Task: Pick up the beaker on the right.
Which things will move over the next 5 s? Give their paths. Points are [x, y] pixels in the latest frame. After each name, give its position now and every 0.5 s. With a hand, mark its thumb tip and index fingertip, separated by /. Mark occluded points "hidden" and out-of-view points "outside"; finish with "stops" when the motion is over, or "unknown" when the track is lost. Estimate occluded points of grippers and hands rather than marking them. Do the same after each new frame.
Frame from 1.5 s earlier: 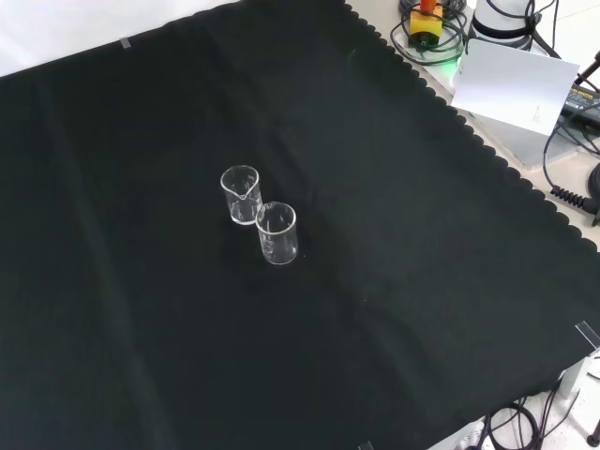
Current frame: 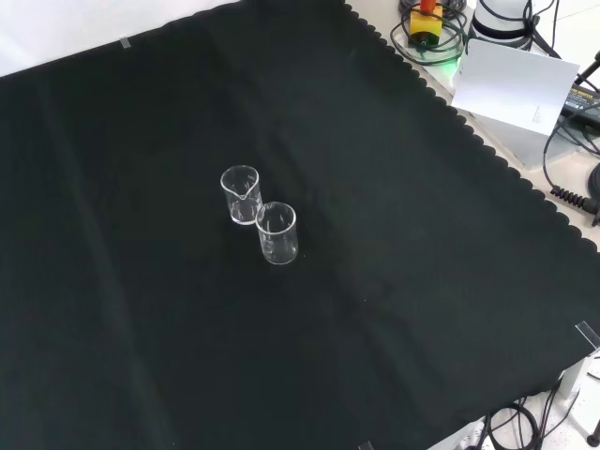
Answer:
white robot hand: outside outside [262, 24]/[204, 16] [254, 46]/[197, 38] [249, 67]/[187, 56] [250, 103]/[186, 94] [256, 124]/[191, 118] [263, 139]/[196, 136] [268, 152]/[199, 152] [266, 160]/[197, 160] [266, 167]/[198, 169]

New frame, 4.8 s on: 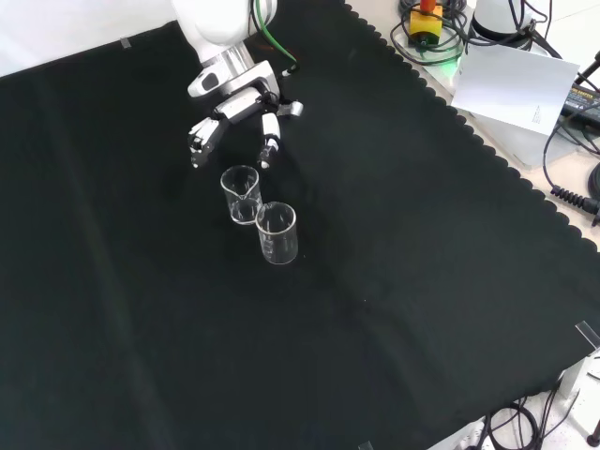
clear glass beaker: [242, 195] [242, 195] [242, 195] [242, 195] [242, 195] [242, 195] [242, 195] [241, 195] [242, 194] [244, 187] [239, 169]
white robot hand: [264, 165]/[196, 165] [268, 171]/[200, 174] [270, 176]/[202, 182] [270, 181]/[202, 187] [270, 186]/[202, 193] [267, 191]/[204, 199] [267, 195]/[206, 203] [266, 199]/[208, 207] [266, 201]/[213, 209] [269, 195]/[221, 200] [265, 179]/[214, 182]

